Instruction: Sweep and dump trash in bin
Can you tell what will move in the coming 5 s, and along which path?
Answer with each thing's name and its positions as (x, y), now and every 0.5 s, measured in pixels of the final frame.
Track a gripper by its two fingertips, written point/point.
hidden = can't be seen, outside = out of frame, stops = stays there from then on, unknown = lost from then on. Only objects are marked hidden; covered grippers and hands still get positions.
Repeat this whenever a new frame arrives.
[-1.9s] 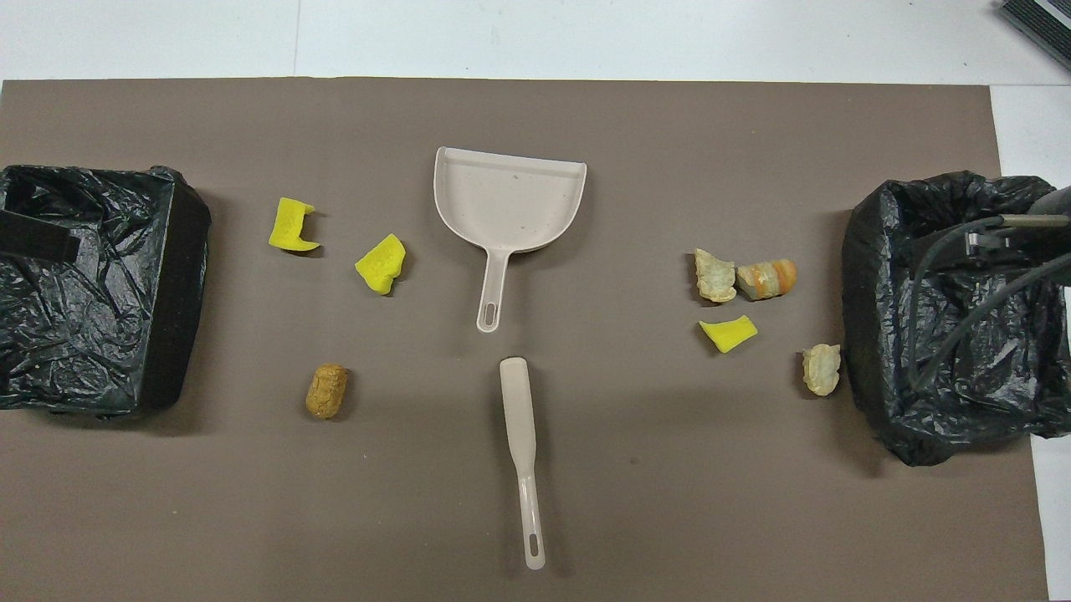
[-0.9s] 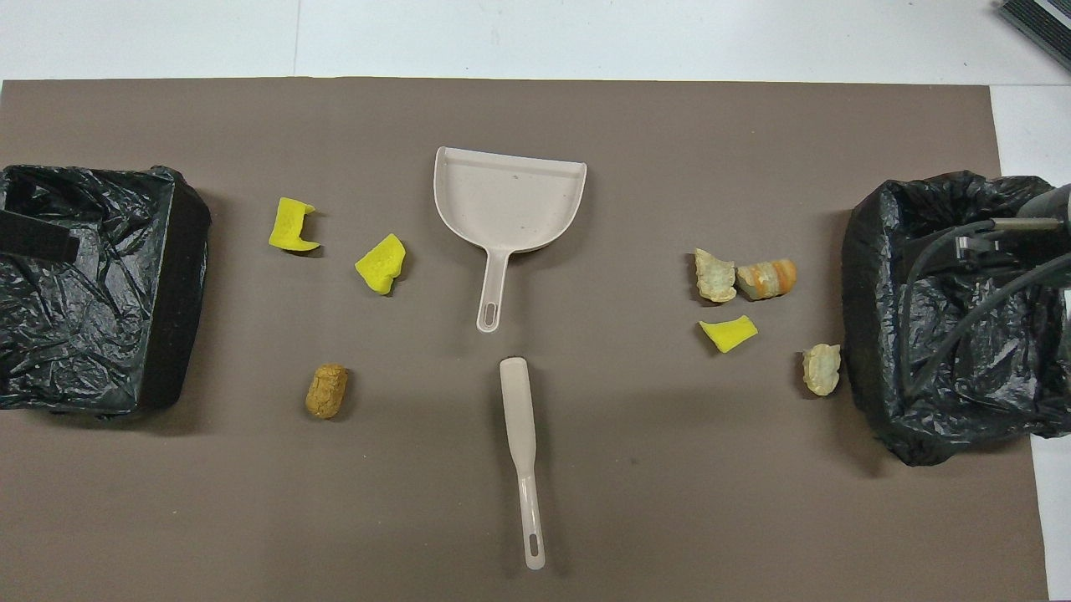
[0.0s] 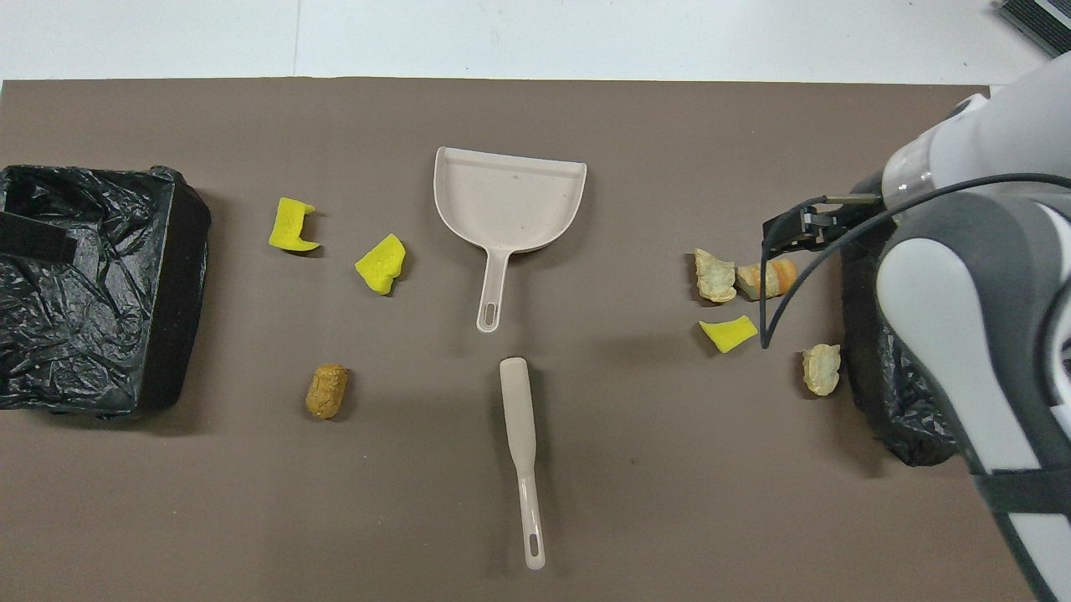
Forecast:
beige dustpan: (507, 221) (507, 221) (507, 221) (507, 221) (507, 221) (507, 221) (509, 225) (528, 217) (570, 183) (599, 175) (592, 216)
beige hand brush: (522, 460) (522, 460) (522, 460) (522, 460) (522, 460) (522, 460) (522, 460) (521, 460) (513, 463) (449, 407) (298, 328)
robot's left gripper: (61, 249)/outside (81, 250)/outside (132, 253)/(30, 228) (274, 289)/(183, 265) (399, 380)/(318, 364) (465, 464)/(390, 454) (524, 503)/(456, 500) (557, 504)/(497, 505) (524, 519)/(506, 518) (469, 479)/(449, 477) (302, 389)/(281, 390)
robot's right gripper: (834, 252)/(761, 250) (750, 248)/(681, 244) (689, 250)/(622, 242) (606, 253)/(544, 241) (546, 266)/(485, 252) (537, 294)/(482, 284) (523, 296)/(492, 291) (522, 289)/(501, 286) (573, 251)/(551, 247) (643, 241)/(620, 242) (666, 273)/(648, 285)

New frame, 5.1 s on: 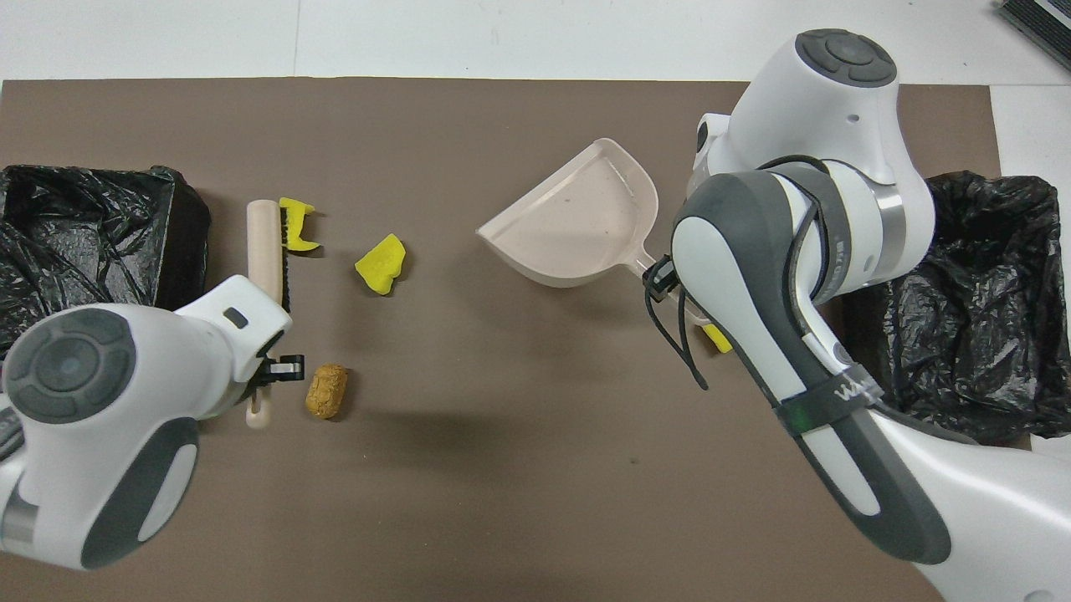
beige dustpan: (589, 227) (584, 300) (592, 338) stops
beige hand brush: (263, 311) (217, 269) (263, 257) (358, 288) (383, 319) (339, 360) (291, 425) (322, 422) (370, 368) (433, 365) (496, 384)
notched yellow sponge piece: (293, 224) (293, 224) (303, 227) (397, 255) (439, 287) (445, 294) (445, 294) (445, 294) (445, 294) (483, 293) (563, 312)
chunky yellow sponge piece: (382, 263) (382, 263) (386, 266) (434, 295) (468, 327) (475, 334) (475, 334) (475, 334) (475, 334) (520, 342) (563, 356)
brown nugget: (326, 390) (326, 390) (326, 390) hidden hidden hidden (326, 390) (348, 385) (393, 339) (463, 332) (518, 341)
robot's left gripper: (275, 370)/(254, 372) (226, 322)/(206, 323) (263, 306)/(245, 307) (352, 331)/(335, 328) (393, 381)/(376, 377) (332, 397)/(312, 399) (300, 469)/(280, 477) (359, 477)/(342, 488) (401, 398)/(385, 406) (446, 409)/(429, 411) (506, 440)/(488, 439)
robot's right gripper: (671, 281)/(655, 295) (663, 330)/(655, 352) (680, 331)/(678, 353) stops

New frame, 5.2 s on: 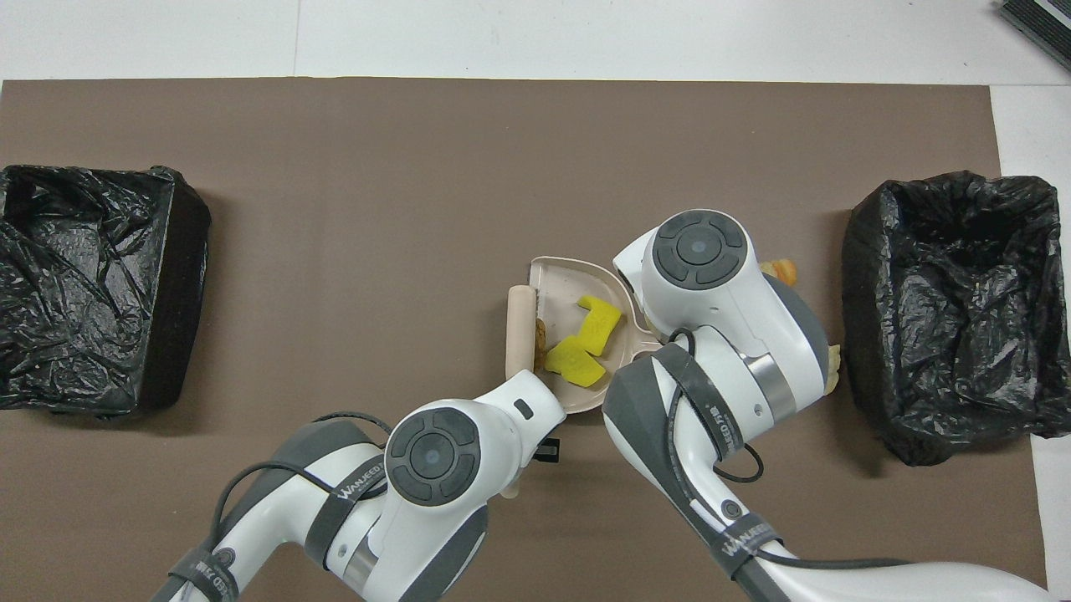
beige dustpan: (591, 338) (592, 339) (595, 338) (599, 339) (605, 357) (603, 360) (610, 360) (613, 353) (616, 334) (708, 285) (823, 256)
beige hand brush: (517, 390) (515, 388) (485, 382) (462, 377) (454, 370) (510, 400) (541, 417) (525, 427) (489, 455) (516, 513) (536, 536)
notched yellow sponge piece: (596, 323) (603, 323) (605, 321) (607, 320) (610, 335) (610, 340) (623, 344) (628, 339) (632, 319) (723, 273) (833, 247)
chunky yellow sponge piece: (574, 361) (589, 374) (595, 373) (602, 374) (610, 390) (607, 393) (614, 395) (618, 388) (620, 370) (706, 327) (810, 303)
brown nugget: (534, 343) (552, 347) (522, 341) (504, 338) (506, 340) (543, 344) (581, 348) (586, 342) (589, 321) (674, 273) (780, 242)
robot's left gripper: (523, 443)/(505, 441) (526, 445)/(508, 445) (494, 433)/(476, 433) (461, 423)/(443, 425) (463, 419)/(446, 420) (523, 458)/(505, 457) (567, 475)/(549, 473) (526, 474)/(507, 475) (499, 507)/(480, 510) (541, 577)/(522, 580) (555, 600)/outside
robot's right gripper: (680, 332)/(678, 355) (680, 333)/(678, 355) (681, 327)/(680, 349) (685, 321)/(686, 342) (691, 330)/(694, 352) (687, 334)/(690, 356) (700, 340)/(701, 362) (695, 340)/(696, 362) (708, 317)/(709, 340) (819, 269)/(820, 294) (930, 248)/(929, 275)

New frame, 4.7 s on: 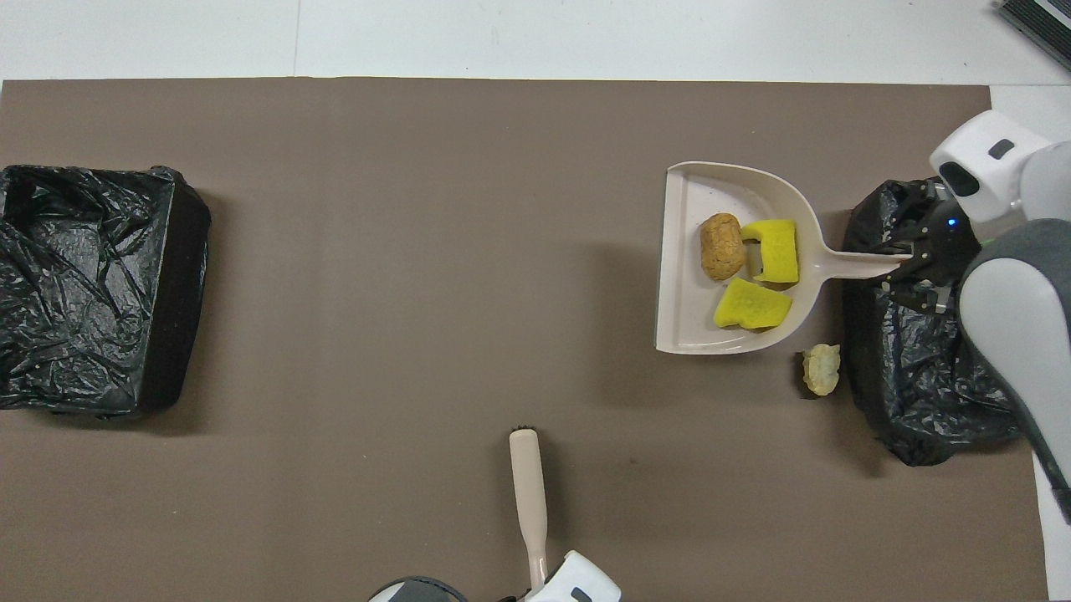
beige dustpan: (760, 259) (883, 253) (1005, 285) (1065, 320) (1064, 318) (1066, 277) (1041, 318) (947, 309) (800, 280) (711, 259) (637, 254)
notched yellow sponge piece: (773, 249) (889, 244) hidden hidden hidden (1007, 341) hidden (1006, 343) hidden (1006, 343) (1006, 343)
chunky yellow sponge piece: (751, 304) (864, 301) (994, 330) (1059, 358) (1044, 369) (1030, 379) hidden (1031, 381) hidden (1031, 381) (1031, 381)
brown nugget: (721, 246) (836, 238) (974, 271) (1038, 309) (975, 334) (915, 339) (917, 339) hidden (917, 339) hidden hidden
robot's left gripper: (552, 595)/(533, 597) (556, 594)/(538, 596) (559, 562)/(521, 568) (486, 417)/(414, 421) (341, 300)/(256, 297) (178, 249)/(78, 235) (81, 270)/outside (89, 272)/outside (86, 279)/outside stops
robot's right gripper: (872, 254)/(872, 281) (1010, 252)/(1009, 279) outside outside outside outside outside outside (916, 303)/(907, 329) (794, 315)/(774, 332) (681, 322)/(657, 328)

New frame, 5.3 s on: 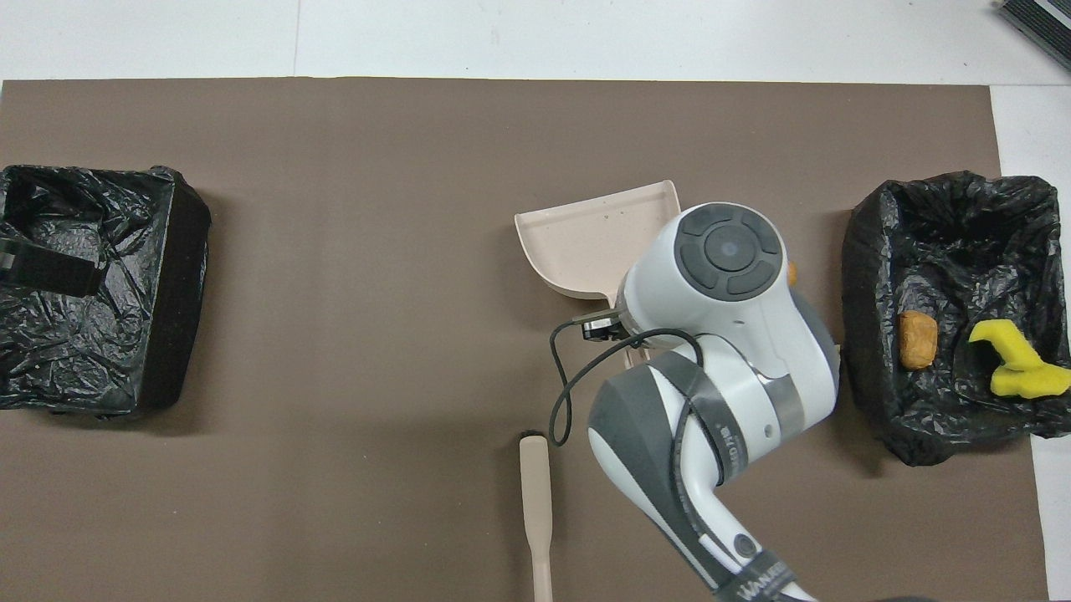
beige dustpan: (607, 259) (548, 266) (534, 258) (534, 258) (534, 258) (534, 258) (534, 258) (534, 257) (533, 253) (518, 240) (497, 240)
beige hand brush: (537, 535) (537, 535) (537, 535) (537, 535) (537, 535) (537, 535) (537, 535) (540, 536) (544, 537) (560, 520) (592, 484)
robot's left gripper: (86, 280)/outside (95, 263)/outside (189, 230)/(90, 208) (349, 212)/(268, 193) (470, 255)/(401, 238) (537, 308)/(473, 295) (546, 321)/(490, 311) (552, 326)/(504, 317) (533, 317)/(510, 313) (502, 300)/(482, 292) (449, 299)/(434, 284)
robot's right gripper: (638, 328)/(615, 331) (559, 328)/(536, 326) (568, 320)/(508, 315) (613, 371)/(540, 369) (633, 452)/(560, 454) (610, 519)/(538, 519) (593, 559)/(527, 560) (572, 566)/(517, 566) (553, 566)/(536, 566) (556, 557)/(539, 557) (602, 507)/(582, 505)

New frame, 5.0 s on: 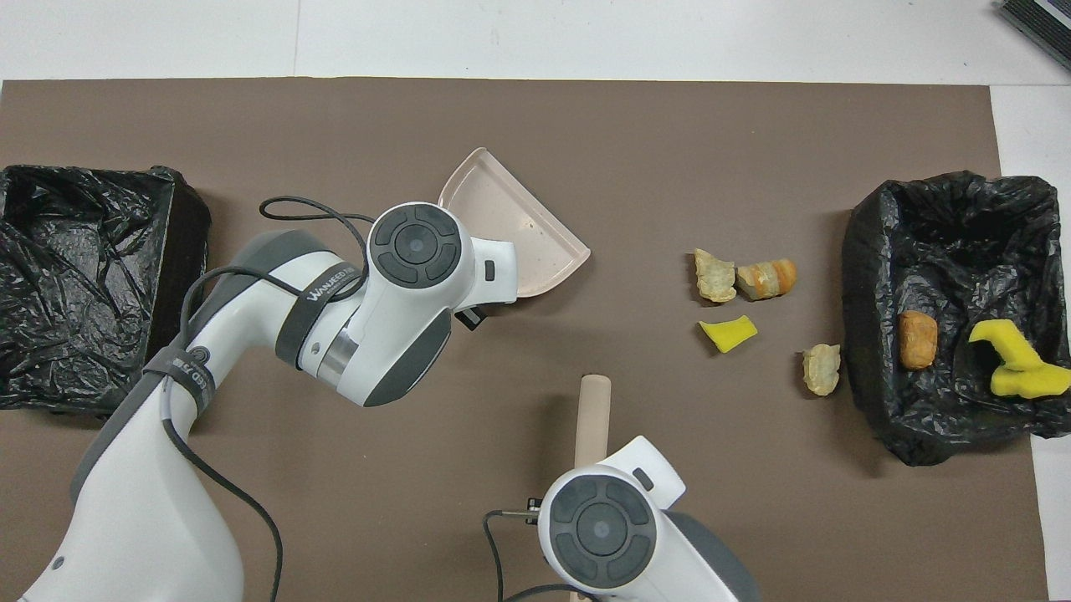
beige dustpan: (497, 239) (506, 268) (520, 304) (521, 318) (519, 324) stops
beige hand brush: (587, 490) (662, 406) (745, 318) (781, 310) (794, 317) (712, 331) (637, 351) (577, 373) (703, 321) hidden hidden
pale bread chunk: (715, 276) (715, 276) (715, 276) (715, 276) (715, 276) (643, 289) (557, 311) (482, 334) stops
orange striped bread roll: (766, 279) hidden hidden (765, 279) (763, 279) (687, 288) (602, 311) (527, 341) stops
yellow sponge wedge: (728, 333) (728, 333) (728, 333) (728, 333) (728, 333) hidden hidden hidden (668, 371) stops
robot's left gripper: (451, 299)/(435, 284) (437, 312)/(427, 293) (447, 346)/(438, 327) (442, 359)/(435, 339) (440, 362)/(434, 342) (439, 366)/(432, 346) stops
robot's right gripper: (597, 514)/(578, 511) (659, 416)/(640, 415) (756, 340)/(738, 340) (837, 328)/(819, 330) (814, 341)/(797, 343) (731, 348)/(715, 350) (625, 380)/(609, 383) (593, 400)/(576, 404) (727, 345)/(709, 347) (806, 376)/(786, 378) (862, 426)/(842, 426)

